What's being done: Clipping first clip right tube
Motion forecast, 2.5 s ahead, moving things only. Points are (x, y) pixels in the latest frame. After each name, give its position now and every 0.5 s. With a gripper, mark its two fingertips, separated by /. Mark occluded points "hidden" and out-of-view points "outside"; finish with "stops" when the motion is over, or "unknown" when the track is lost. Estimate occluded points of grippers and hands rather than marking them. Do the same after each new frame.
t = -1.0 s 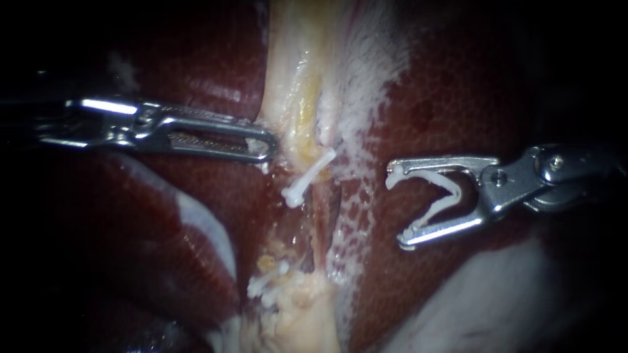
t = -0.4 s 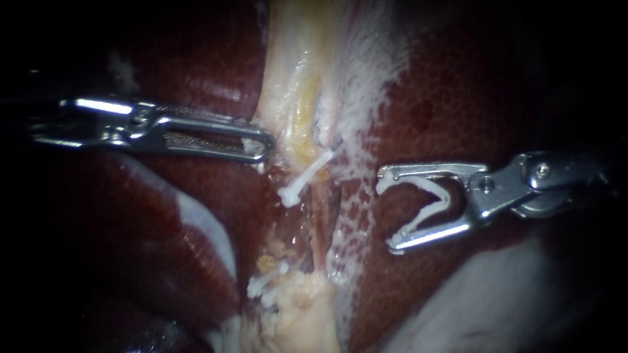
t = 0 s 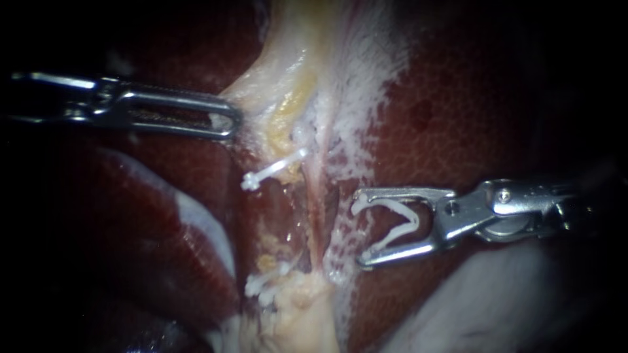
white surgical clip: (387, 225) (363, 228) (339, 235) (314, 255) stops
gallbladder neck with clipped duct: (289, 83) (278, 78) stops
left gripper: (240, 118)/(235, 128) (215, 101)/(210, 113) stops
right gripper: (355, 194)/(359, 265) (333, 200)/(336, 264) (313, 209)/(309, 271) (289, 230)/(286, 291) (284, 243)/(284, 299) (281, 258)/(280, 273)

